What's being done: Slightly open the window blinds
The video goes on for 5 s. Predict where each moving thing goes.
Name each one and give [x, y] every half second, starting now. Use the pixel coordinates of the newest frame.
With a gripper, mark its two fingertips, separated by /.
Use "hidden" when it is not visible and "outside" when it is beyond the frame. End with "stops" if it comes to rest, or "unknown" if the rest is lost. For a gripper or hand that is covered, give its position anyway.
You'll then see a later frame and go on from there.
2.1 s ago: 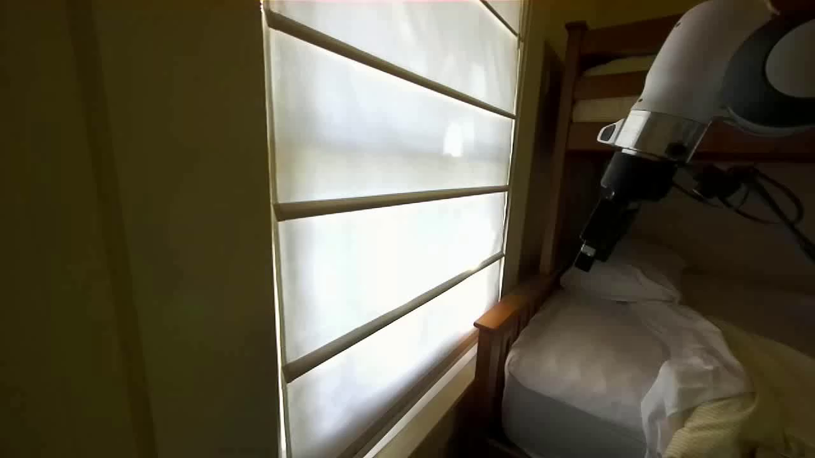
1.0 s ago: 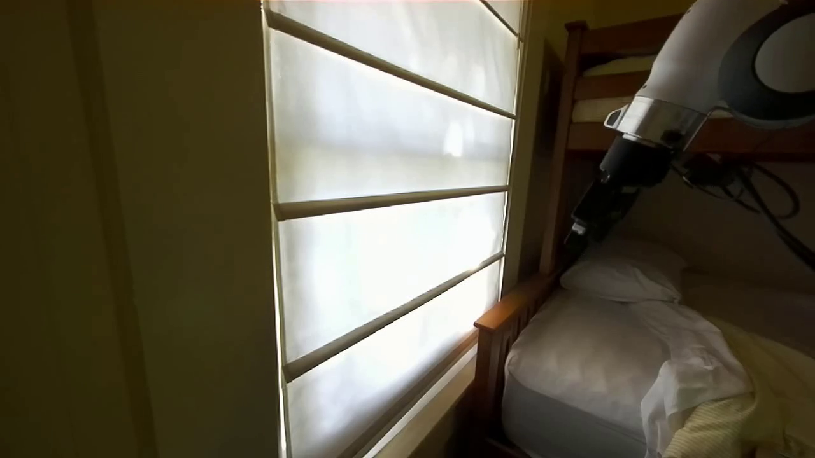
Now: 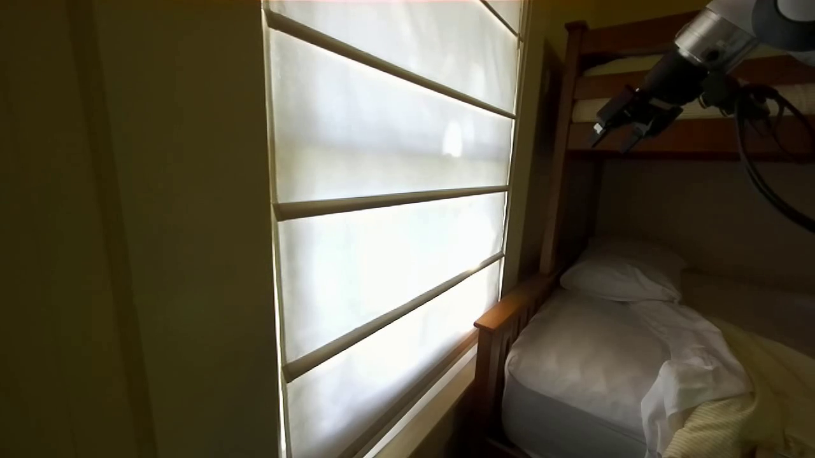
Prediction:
gripper: [619, 149]/[590, 143] [617, 99]/[586, 90] [607, 26]/[576, 16] [609, 12]/[578, 1] outside outside outside [562, 14]/[534, 6] [551, 12]/[523, 4] [541, 28]/[512, 22] [555, 21]/[525, 18]

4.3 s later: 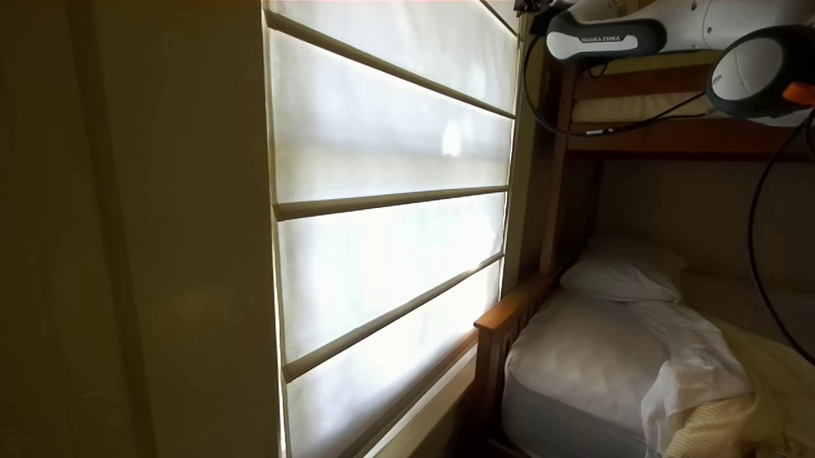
gripper: [548, 19]/[519, 12] [544, 27]/[515, 23] [565, 19]/[534, 16] [554, 20]/[525, 15] [551, 23]/[523, 17] [543, 26]/[516, 17] [543, 25]/[526, 20] [526, 24]/[525, 23] [518, 27]/[517, 27] [511, 38]/[504, 37] [536, 26]/[514, 20]

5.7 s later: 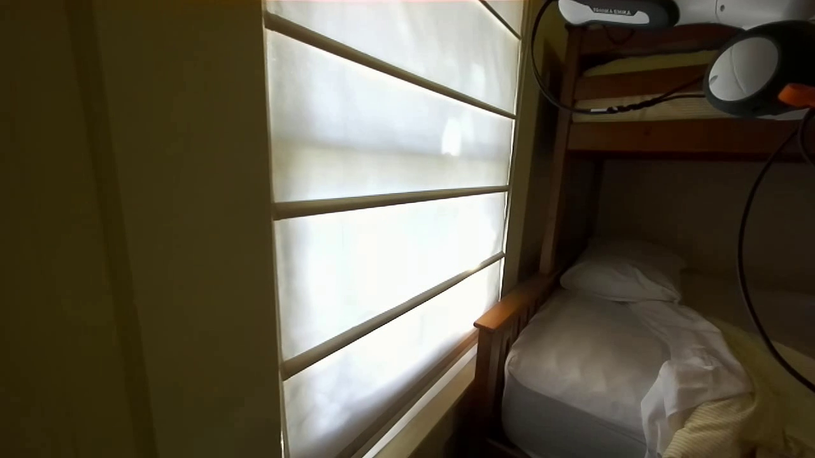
gripper: outside [558, 8]/[527, 1] [542, 39]/[516, 28] [536, 43]/[516, 35] [536, 31]/[530, 30] [530, 28]/[529, 28] [516, 38]/[515, 38] [510, 53]/[510, 52] [508, 69]/[507, 69] [510, 96]/[509, 96] [515, 117]/[514, 117]

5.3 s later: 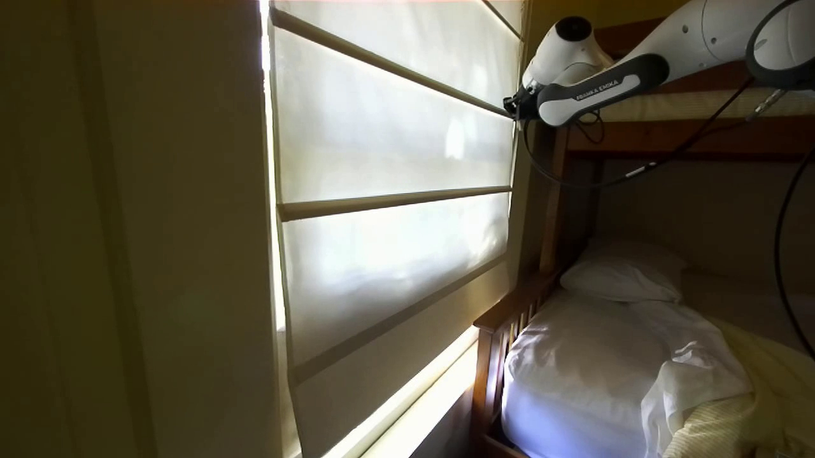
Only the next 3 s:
white roman window blind: [391, 191] [390, 189] [391, 186] [392, 177] [395, 167] [394, 162] [392, 160]
gripper: [514, 117]/[514, 117] [513, 122]/[512, 122] [507, 146]/[507, 146] [505, 181]/[505, 181] [513, 224]/[513, 224] [513, 253]/[512, 253] [512, 253]/[511, 253]

